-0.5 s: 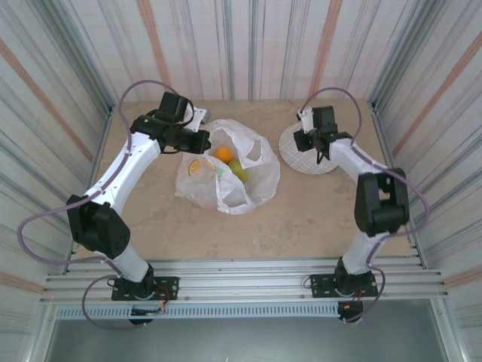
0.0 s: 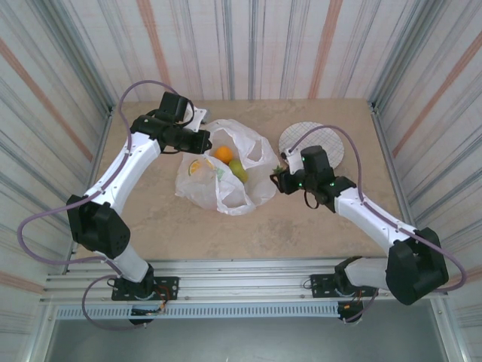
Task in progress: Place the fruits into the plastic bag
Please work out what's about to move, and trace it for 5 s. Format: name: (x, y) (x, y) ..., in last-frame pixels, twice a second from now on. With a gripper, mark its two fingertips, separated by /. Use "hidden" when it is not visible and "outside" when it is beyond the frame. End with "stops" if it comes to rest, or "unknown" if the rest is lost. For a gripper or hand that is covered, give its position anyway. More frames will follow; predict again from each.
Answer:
white plastic bag: (227, 167) (226, 166) (224, 166) (223, 166) (225, 165) (226, 167) (226, 167) (227, 167) (229, 166) (235, 162) (240, 158)
red strawberry: (279, 176) (260, 169) (240, 163) (221, 156) (223, 156) stops
orange: (223, 155) (223, 155) (223, 155) (223, 155) (223, 155) (223, 155) (223, 155) (223, 155) (226, 154) (233, 153) (240, 152)
green mango: (237, 170) (237, 170) (237, 170) (237, 170) (237, 170) (237, 170) (237, 170) (237, 170) (238, 169) (238, 164) (239, 159)
robot's left gripper: (210, 147)/(211, 147) (211, 147)/(211, 147) (211, 147)/(211, 147) (211, 147)/(211, 147) (211, 147)/(212, 147) (211, 147)/(211, 147) (211, 147)/(211, 147) (211, 147)/(211, 147) (211, 147)/(211, 147) (206, 135)/(206, 135) (204, 137)/(204, 137)
robot's right gripper: (272, 177)/(285, 171) (241, 178)/(252, 171) (219, 155)/(231, 148) (217, 156)/(233, 148) (226, 161)/(242, 153) (243, 184)/(255, 173) (272, 182)/(288, 178) (266, 185)/(275, 188) (268, 176)/(268, 176) (268, 139)/(268, 139) (271, 138)/(271, 138)

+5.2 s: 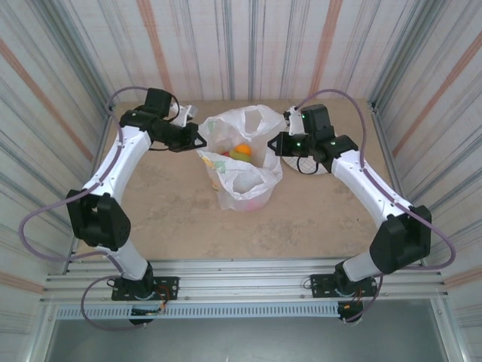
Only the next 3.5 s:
white plastic bag: (242, 157) (246, 158) (249, 158) stops
robot's left gripper: (205, 144)/(205, 144) (201, 141)/(207, 140) (185, 137)/(199, 136) (155, 160)/(176, 153) (137, 167)/(159, 157) (139, 172)/(165, 168) (145, 171)/(170, 170) (148, 168)/(173, 168)
robot's right gripper: (269, 145)/(270, 145) (272, 144)/(281, 143) (299, 131)/(321, 129) (327, 136)/(358, 138) (334, 140)/(365, 145) (325, 175)/(351, 179) (325, 163)/(351, 167) (325, 167)/(349, 171)

